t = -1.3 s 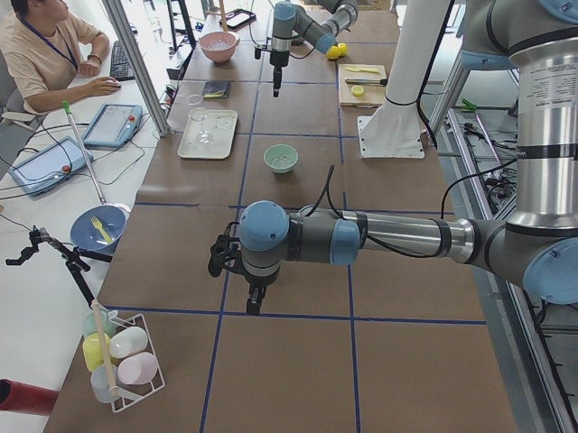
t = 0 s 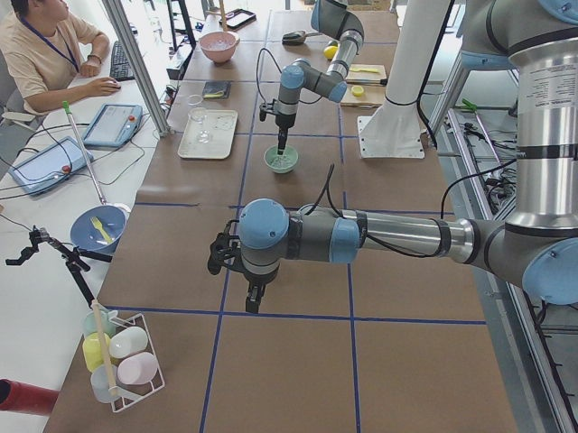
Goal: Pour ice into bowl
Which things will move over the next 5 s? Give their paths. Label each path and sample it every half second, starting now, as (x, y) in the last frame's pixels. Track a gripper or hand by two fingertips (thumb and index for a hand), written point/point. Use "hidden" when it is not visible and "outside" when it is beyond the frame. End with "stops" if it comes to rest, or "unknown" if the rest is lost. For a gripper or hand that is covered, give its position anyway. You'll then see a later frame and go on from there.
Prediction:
green bowl: (281, 159) (281, 150) (281, 141) (282, 115) (284, 82) (287, 64) (289, 61) stops
robot's left gripper: (255, 304)/(264, 271) (255, 305)/(264, 271) (255, 306)/(264, 272) (256, 308)/(265, 274) (254, 309)/(264, 275) (254, 309)/(264, 275) (253, 308)/(263, 274) (253, 308)/(263, 274) (253, 309)/(263, 276) (256, 316)/(265, 282) (256, 316)/(265, 282)
robot's right gripper: (280, 153)/(281, 142) (284, 153)/(284, 147) (283, 140)/(283, 139) (276, 100)/(276, 99) (278, 67)/(278, 66) (287, 58)/(287, 58) (290, 55)/(289, 54) (286, 46)/(284, 42) (283, 24)/(281, 17) (284, 9)/(283, 2) (285, 7)/(285, 0)

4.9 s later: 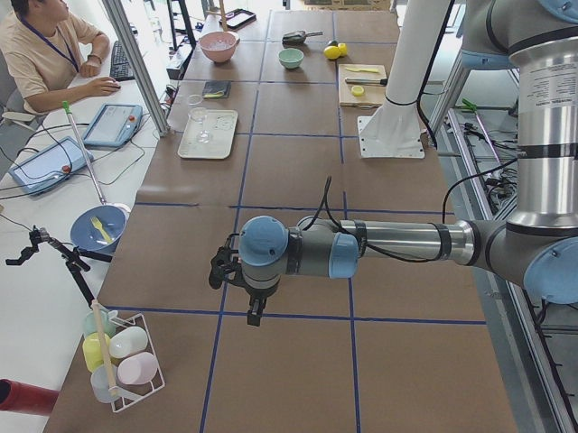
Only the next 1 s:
hand on the left: (82, 69)/(91, 75) (100, 59)/(108, 61) (117, 50)/(125, 47)

